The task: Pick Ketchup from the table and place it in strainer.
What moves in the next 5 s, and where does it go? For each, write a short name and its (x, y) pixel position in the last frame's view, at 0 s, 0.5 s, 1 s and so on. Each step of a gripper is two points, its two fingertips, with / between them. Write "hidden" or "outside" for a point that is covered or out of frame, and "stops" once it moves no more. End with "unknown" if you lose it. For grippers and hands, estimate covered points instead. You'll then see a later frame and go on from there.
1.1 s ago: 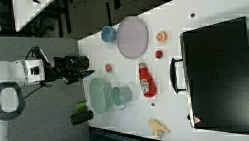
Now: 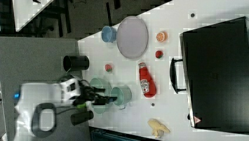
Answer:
red ketchup bottle: (147, 81) (147, 81) (147, 81) (147, 81) (146, 81) (140, 82) (124, 81) (99, 84) (86, 93) (86, 97) (93, 97)
robot gripper: (117, 99)/(106, 90) (127, 91)/(119, 86) (138, 83)/(132, 82) (148, 82)/(143, 81) (150, 81)/(145, 80) (143, 82)/(138, 80) (127, 81)/(122, 79) (103, 84)/(99, 83) (89, 93)/(85, 93) (86, 95)/(81, 95) (88, 94)/(81, 93)

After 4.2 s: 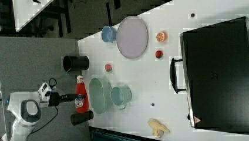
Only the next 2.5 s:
red ketchup bottle: (81, 96) (88, 97) (95, 98) (101, 98) stops
robot gripper: (85, 97)/(81, 96) (87, 95)/(81, 94) (88, 93)/(81, 92) (90, 91)/(82, 90) (95, 83)/(85, 85) (98, 76)/(88, 80)

